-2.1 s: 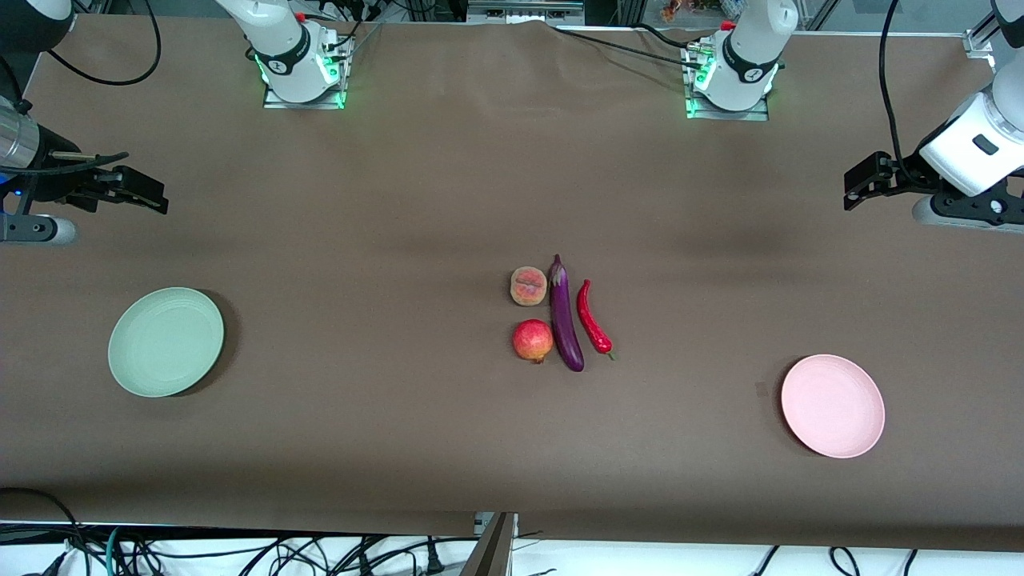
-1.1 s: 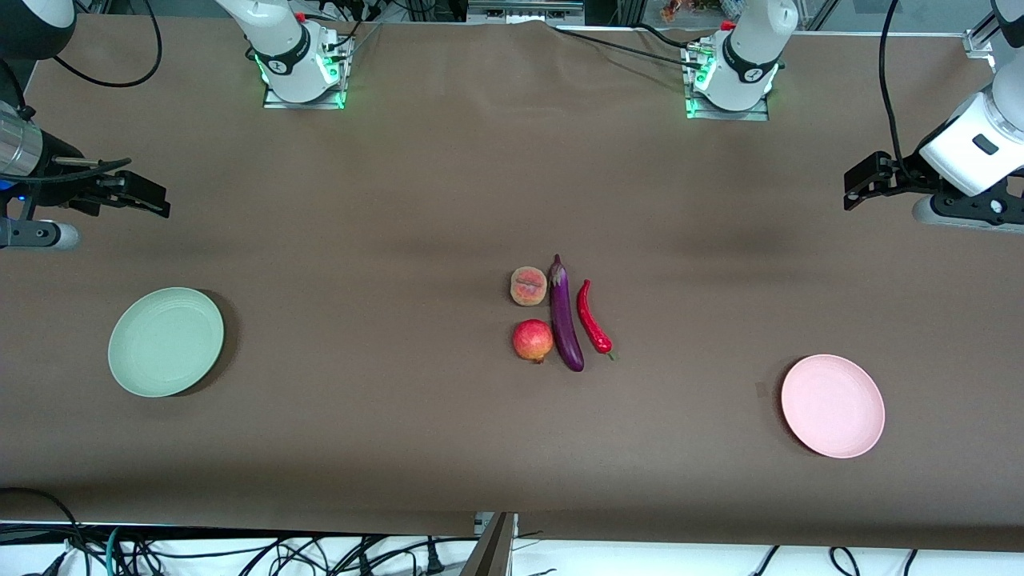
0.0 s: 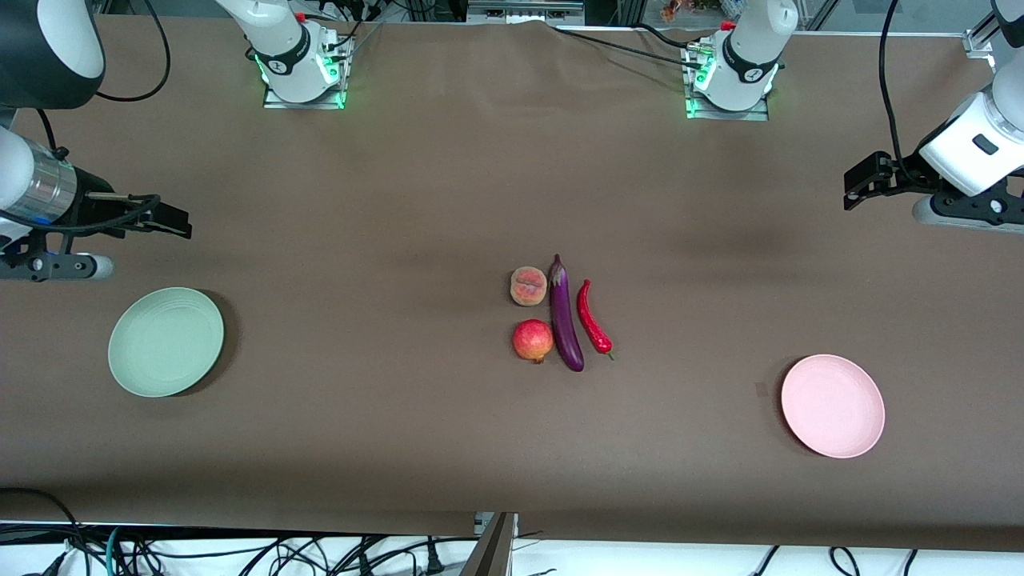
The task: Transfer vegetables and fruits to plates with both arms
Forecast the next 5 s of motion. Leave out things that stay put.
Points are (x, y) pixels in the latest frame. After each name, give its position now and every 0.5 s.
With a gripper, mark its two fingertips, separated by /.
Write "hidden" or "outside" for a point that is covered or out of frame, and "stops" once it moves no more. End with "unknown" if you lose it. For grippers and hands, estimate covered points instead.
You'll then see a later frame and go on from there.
peach: (528, 286) (528, 286) (528, 286) (528, 286) (528, 286) (528, 286) (528, 286) (527, 286) (490, 300) (335, 341) (170, 346)
red chili pepper: (592, 320) (592, 320) (592, 320) (592, 320) (592, 320) (592, 320) (599, 319) (621, 317) (665, 320) (744, 333) hidden
robot's left gripper: (847, 205)/(914, 212) (845, 205)/(911, 212) (755, 261)/(808, 269) (669, 304)/(717, 305) (630, 332)/(671, 328) (598, 335)/(634, 322) (585, 337)/(608, 326) (594, 340)/(604, 335) (652, 335)/(665, 332) (758, 356)/(773, 360) (808, 401)/(824, 406)
robot's right gripper: (125, 233)/(186, 233) (157, 245)/(215, 244) (226, 284)/(279, 281) (356, 297)/(405, 300) (458, 295)/(502, 301) (498, 290)/(540, 293) (503, 289)/(544, 288) (507, 288)/(543, 286) (475, 310)/(509, 307) (314, 350)/(351, 340) (144, 349)/(177, 331)

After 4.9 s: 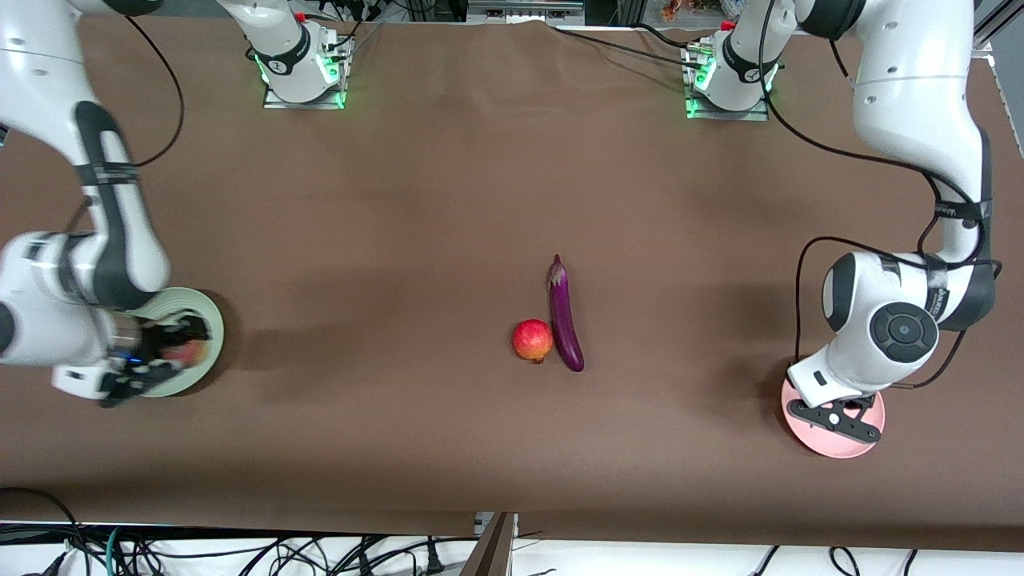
peach: (184, 347) (140, 343) (154, 344) (157, 344) hidden (144, 373) stops
purple eggplant: (563, 315) (563, 315) (563, 315) (563, 315) (563, 315) (563, 315) (565, 317) (565, 315) (645, 348) (727, 380) (806, 406)
robot's left gripper: (805, 393)/(820, 398) (810, 408)/(830, 416) (770, 394)/(817, 412) (661, 353)/(706, 360) (588, 332)/(631, 337) (542, 295)/(582, 299) (557, 297)/(575, 299) (559, 296)/(575, 297) (611, 310)/(626, 311) (716, 353)/(733, 358) (814, 380)/(831, 390)
robot's right gripper: (169, 353)/(203, 336) (121, 346)/(152, 328) (136, 350)/(167, 331) (140, 358)/(181, 337) (224, 349)/(266, 341) (344, 342)/(386, 343) (415, 340)/(454, 346) (472, 329)/(510, 337) (494, 328)/(532, 334) (499, 330)/(537, 337) (510, 327)/(548, 332)

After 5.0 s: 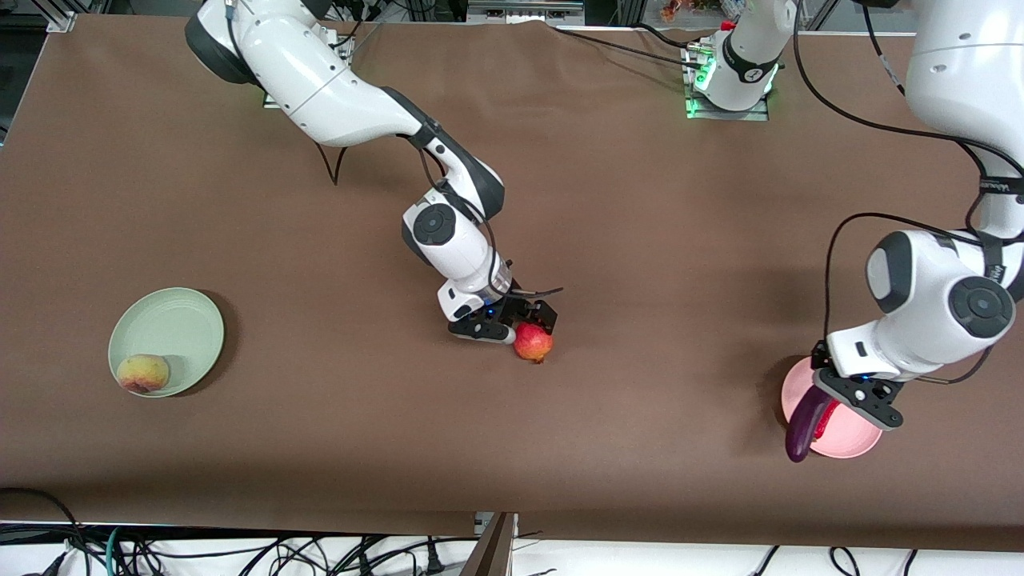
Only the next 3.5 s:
red pomegranate: (533, 339) (527, 345) (429, 353) (268, 357) (189, 336) (188, 332) stops
purple eggplant: (813, 408) (829, 380) stops
robot's left gripper: (818, 379)/(834, 390) (836, 356)/(849, 367) (840, 350)/(860, 368) (842, 351)/(881, 387) (822, 306)/(872, 335) (857, 249)/(925, 262) (863, 212)/(928, 216) (840, 202)/(904, 208)
robot's right gripper: (511, 327)/(549, 332) (515, 333)/(546, 336) (440, 354)/(474, 356) (236, 353)/(273, 341) (160, 330)/(190, 316) (158, 333)/(194, 315) (143, 341)/(184, 322) (173, 315)/(224, 303)

